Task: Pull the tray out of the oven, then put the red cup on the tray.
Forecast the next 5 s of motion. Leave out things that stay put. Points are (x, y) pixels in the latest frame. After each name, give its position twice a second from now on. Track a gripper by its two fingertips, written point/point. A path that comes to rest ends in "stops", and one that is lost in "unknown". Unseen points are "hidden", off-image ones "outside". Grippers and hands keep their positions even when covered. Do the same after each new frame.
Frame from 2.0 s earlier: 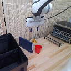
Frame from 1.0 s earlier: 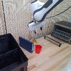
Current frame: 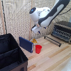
grey metal oven tray: (65, 31) (65, 31) (65, 31) (65, 31) (65, 31) (65, 31) (65, 31) (65, 31) (65, 31) (65, 32) (63, 32)
gripper: (45, 28)/(40, 33) (47, 29)/(43, 34) (50, 29)/(46, 34) (53, 29)/(50, 34) (55, 29)/(52, 34) (57, 29)/(55, 33) (61, 29)/(58, 34) (63, 31)/(60, 35) (63, 32)/(62, 34) (63, 33)/(63, 33) (61, 33)/(61, 34)

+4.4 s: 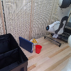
grey metal oven tray: (65, 31) (64, 32) (62, 33) (61, 33) stops
gripper: (63, 33)/(63, 33) (62, 33)/(62, 33) (57, 34)/(57, 35) (57, 36)/(56, 37) (55, 32)/(53, 36) (57, 28)/(54, 33) (59, 27)/(55, 32) (59, 29)/(54, 33) (58, 31)/(52, 34) (55, 32)/(49, 34) (51, 33)/(44, 33)

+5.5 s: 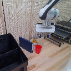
red cup: (38, 49) (38, 49) (38, 49) (38, 49) (38, 49) (38, 47) (37, 44) (37, 37) (39, 29) (44, 24) (50, 22)
gripper: (48, 37)/(41, 37) (46, 41)/(39, 41) (46, 45)/(39, 45) (46, 48)/(40, 48) (46, 49)/(40, 50) (43, 48)/(41, 48) (41, 45)/(40, 45) (41, 38)/(40, 38) (41, 29)/(41, 29) (47, 24)/(46, 24) (53, 23)/(53, 23)

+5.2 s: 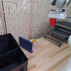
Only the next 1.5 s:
red cup: (53, 22) (57, 25) (58, 28) (58, 30)
gripper: (55, 23)/(55, 23) (60, 26)/(60, 26) (62, 30)/(62, 30) (62, 31)/(62, 31)

